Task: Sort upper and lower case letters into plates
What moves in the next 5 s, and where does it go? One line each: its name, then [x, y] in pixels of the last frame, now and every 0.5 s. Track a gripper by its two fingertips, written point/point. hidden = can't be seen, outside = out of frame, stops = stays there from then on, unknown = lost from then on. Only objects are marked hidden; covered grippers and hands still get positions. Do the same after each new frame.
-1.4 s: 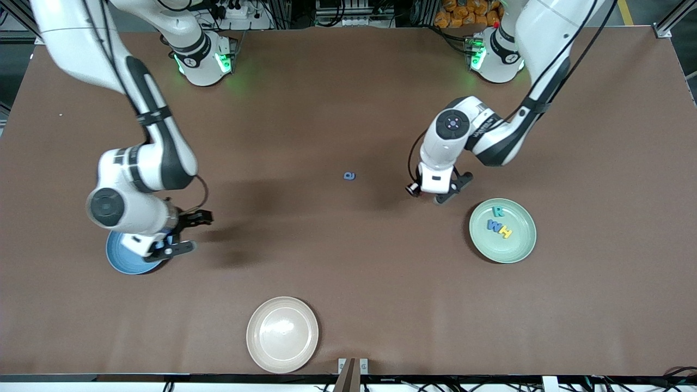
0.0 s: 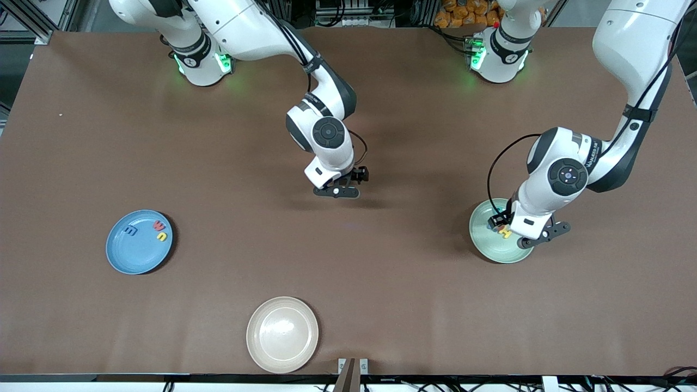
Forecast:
robot's left gripper: [496, 226]/[515, 218] [502, 228]/[533, 215] [519, 224]/[554, 212] [527, 219]/[565, 208] [546, 199]/[590, 193] [568, 175]/[613, 173] [566, 167]/[611, 165] [579, 164]/[625, 164] [583, 157]/[630, 158] [587, 152]/[634, 152] [587, 149]/[634, 148]
robot's right gripper: [330, 180]/[357, 181] [335, 173]/[361, 176] [336, 173]/[362, 176] [336, 174]/[362, 177] [345, 176]/[355, 178] [336, 188]/[347, 189] [288, 207]/[301, 207] [209, 235]/[222, 233] [134, 243]/[147, 239] [124, 246]/[138, 242] [108, 247]/[141, 239]

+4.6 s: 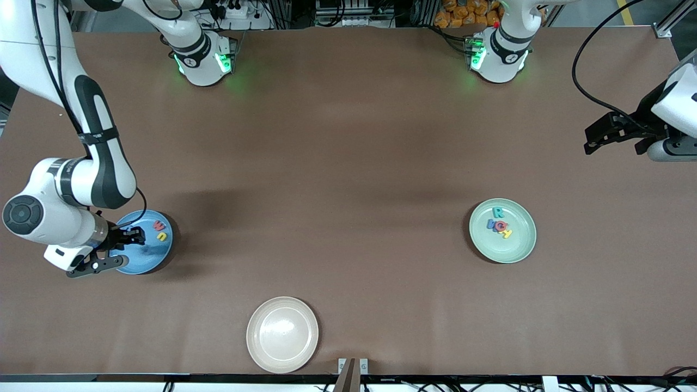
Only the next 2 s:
robot's right gripper: [122, 247]/[141, 242] [105, 245]/[138, 237] [94, 227]/[131, 216] [74, 203]/[117, 192] [51, 171]/[96, 165]

